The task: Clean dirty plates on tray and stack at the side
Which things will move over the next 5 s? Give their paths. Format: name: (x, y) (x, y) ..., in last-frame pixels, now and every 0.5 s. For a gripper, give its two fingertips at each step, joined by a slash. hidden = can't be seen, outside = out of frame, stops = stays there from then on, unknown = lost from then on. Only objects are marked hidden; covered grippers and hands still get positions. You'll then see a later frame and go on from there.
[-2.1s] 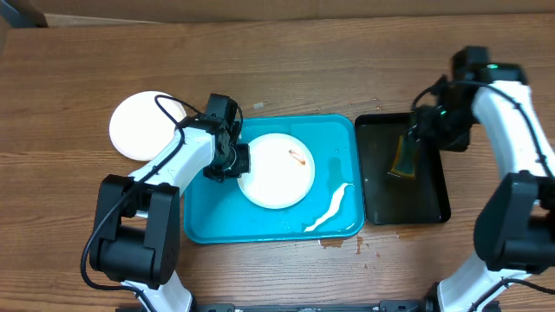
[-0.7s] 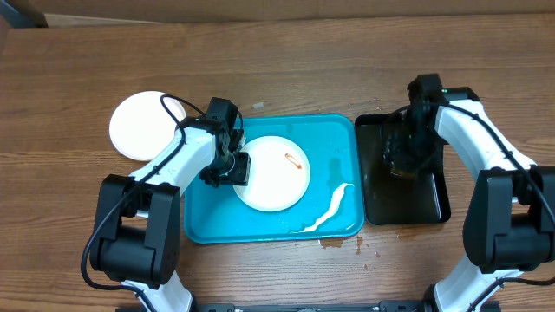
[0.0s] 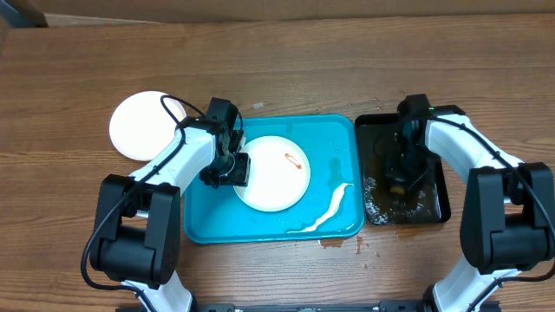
green and yellow sponge: (400, 175) (399, 178) (400, 173) (400, 173) (400, 173) (399, 173) (399, 173) (398, 173) (400, 170) (402, 161) (402, 159)
robot's left gripper: (226, 181)/(246, 182) (226, 182)/(247, 183) (226, 182)/(247, 183) (227, 185)/(245, 185) (238, 182)/(238, 182) (232, 181)/(246, 179) stops
robot's right gripper: (393, 188)/(403, 190) (384, 164)/(413, 169) (401, 165)/(402, 166) (393, 172)/(417, 177) (399, 173)/(400, 173) (402, 165)/(402, 165) (397, 167)/(406, 169) (393, 171)/(409, 175) (403, 176)/(403, 176) (407, 161)/(407, 161) (405, 157)/(405, 157)

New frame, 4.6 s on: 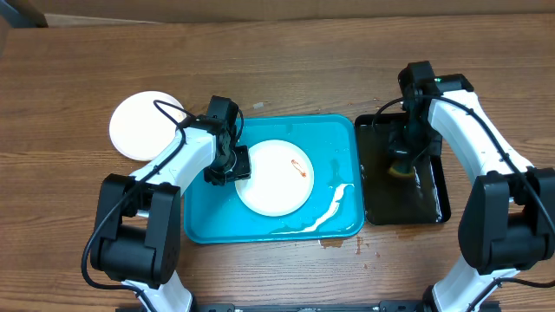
green and yellow sponge: (402, 159) (402, 159) (373, 149) (331, 136) (302, 142) (294, 156) (298, 161) (289, 166) (298, 138) (296, 128) (285, 146)
robot's right gripper: (405, 159)/(405, 159) (403, 157)/(403, 157) (406, 151)/(406, 151) (353, 129)/(353, 129) (299, 131)/(299, 130) (300, 149)/(300, 149) (300, 155)/(300, 155) (288, 178)/(288, 178) (295, 133)/(295, 133) (309, 121)/(309, 121) (286, 149)/(286, 149)

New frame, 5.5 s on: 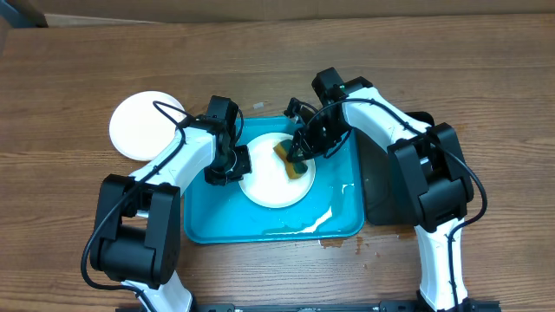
white plate: (277, 170) (277, 168) (277, 168) (277, 168) (276, 166) (274, 163) (272, 160) (313, 144) (364, 124) (409, 132) (419, 116)
green and yellow sponge: (290, 159) (292, 141) (358, 119) (399, 132) (406, 148) (402, 151) (399, 154) (398, 154) (398, 154) hidden hidden
robot's left gripper: (240, 178)/(240, 177) (241, 177)/(241, 177) (241, 177)/(241, 177) (241, 177)/(241, 177) (238, 178)/(243, 177) (235, 180)/(244, 177) (236, 173)/(236, 173) (241, 126)/(241, 126) (317, 108)/(317, 108) (376, 124)/(376, 124) (399, 102)/(399, 102)
robot's right gripper: (292, 160)/(292, 160) (293, 136)/(293, 136) (341, 106)/(341, 106) (411, 136)/(411, 136) (393, 153)/(404, 154) (428, 112)/(455, 120) (492, 114)/(531, 139) (504, 100)/(542, 126) stops

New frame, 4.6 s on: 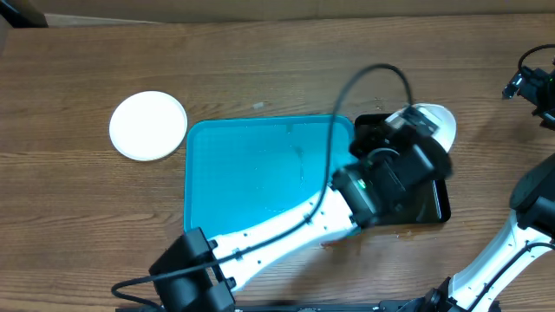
white plate: (417, 135) (419, 112) (409, 137) (313, 98) (185, 96) (130, 114) (141, 120) (146, 123) stops
robot's left gripper: (384, 121)/(384, 121) (398, 100)/(398, 100) (392, 119)/(392, 120) (317, 96)/(317, 96) (127, 119)/(127, 119) (103, 139)/(103, 139) (117, 141)/(117, 141) (103, 156)/(125, 132) (126, 127)/(152, 106) (157, 108)/(192, 91) (157, 108)/(192, 91)

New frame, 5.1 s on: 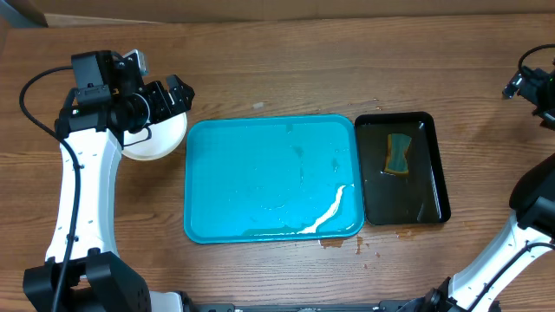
robot's right gripper: (505, 99)/(542, 125) (516, 88)/outside (495, 48)/outside outside (454, 163)/(518, 157) (422, 167)/(472, 163) (409, 175)/(454, 174) stops

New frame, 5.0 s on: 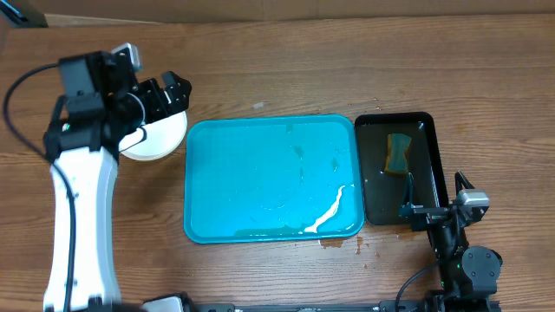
robot's left gripper: (151, 100)/(188, 85) (145, 116)/(193, 111) (112, 152)/(171, 157) (135, 168)/(187, 172) (157, 184)/(200, 181) stops

